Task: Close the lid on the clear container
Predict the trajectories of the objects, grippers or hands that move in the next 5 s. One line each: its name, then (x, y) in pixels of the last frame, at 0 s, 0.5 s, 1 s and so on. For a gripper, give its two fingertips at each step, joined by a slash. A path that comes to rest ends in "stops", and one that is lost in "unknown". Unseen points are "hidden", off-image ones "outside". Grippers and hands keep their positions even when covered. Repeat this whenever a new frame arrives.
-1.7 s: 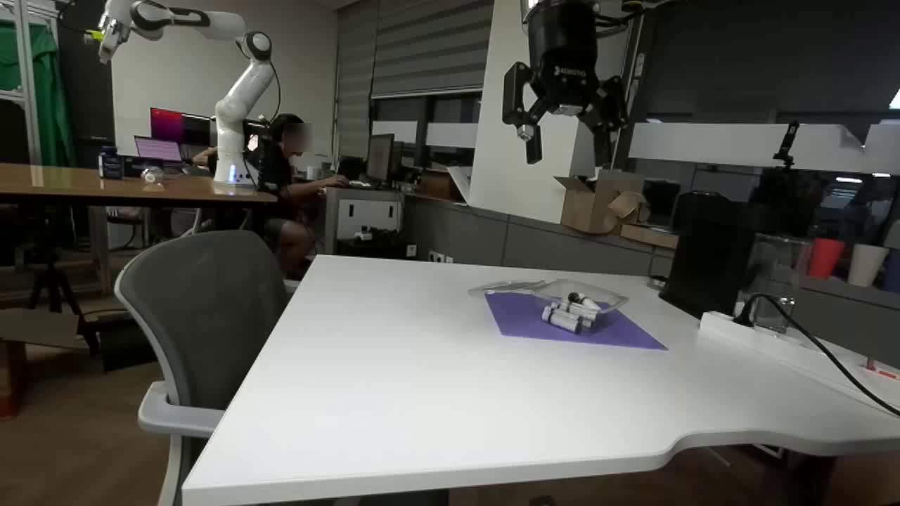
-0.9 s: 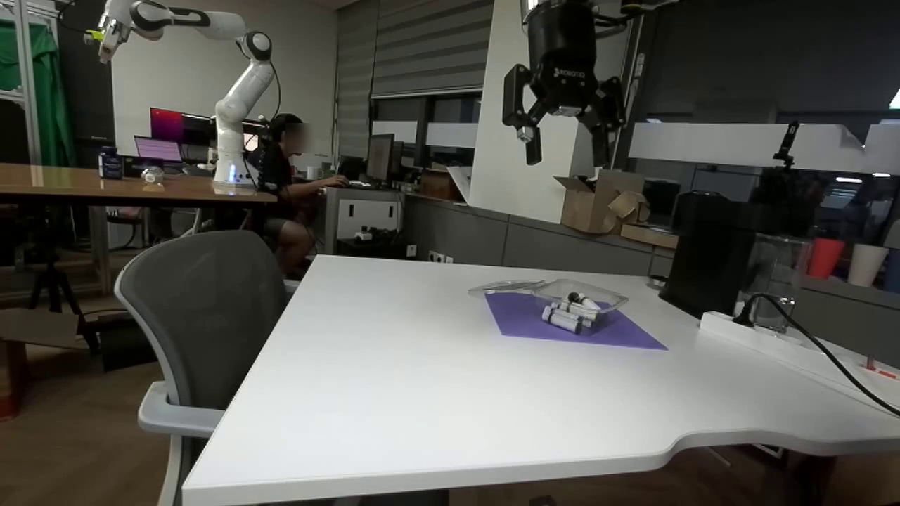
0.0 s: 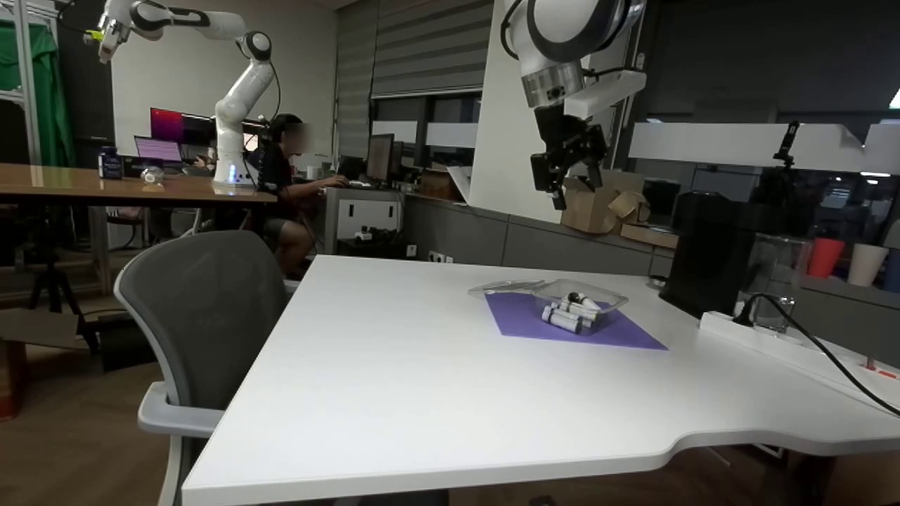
gripper: (594, 186)/(562, 207) (591, 184)/(559, 205) (591, 184)/(560, 206) (565, 205)/(541, 230) (538, 242)/(516, 266) (520, 264)/(502, 291) (512, 271)/(495, 299) (508, 271)/(498, 301) (495, 265)/(489, 298) (489, 260)/(484, 294) (487, 245)/(484, 280)

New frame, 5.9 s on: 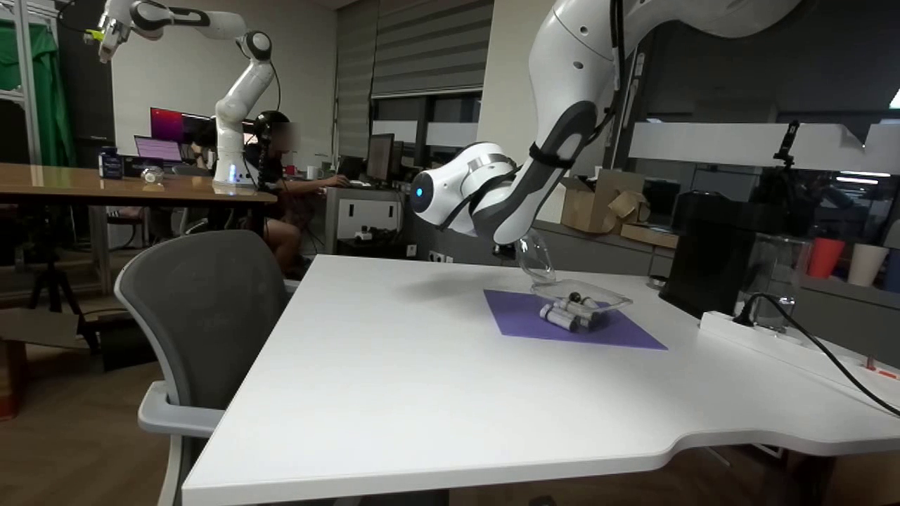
clear plastic container lid: (533, 256) (546, 249) (556, 252) (568, 268) (581, 286) stops
gripper: (517, 215)/(518, 249) (535, 203)/(537, 237) (549, 196)/(548, 227) (584, 221)/(578, 251) (608, 231)/(596, 257) (615, 224)/(587, 241) (623, 235)/(588, 246) (649, 252)/(612, 262) (661, 267)/(624, 276) (659, 268)/(622, 278) (649, 283)/(616, 287)

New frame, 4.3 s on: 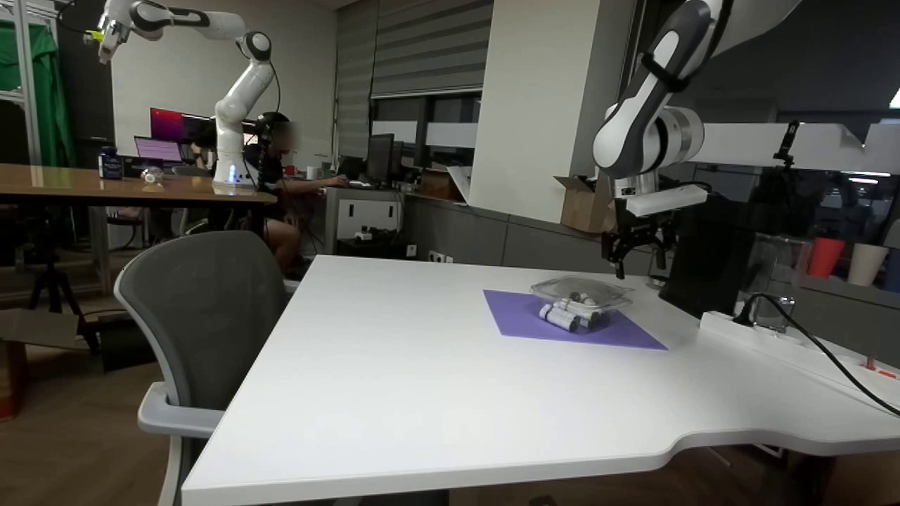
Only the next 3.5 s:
gripper: (659, 267)/(622, 276) (653, 278)/(618, 283) (637, 286)/(607, 288) (618, 294)/(590, 290) (611, 291)/(584, 288) (613, 291)/(582, 291) (614, 290)/(582, 292) (610, 262)/(578, 265)

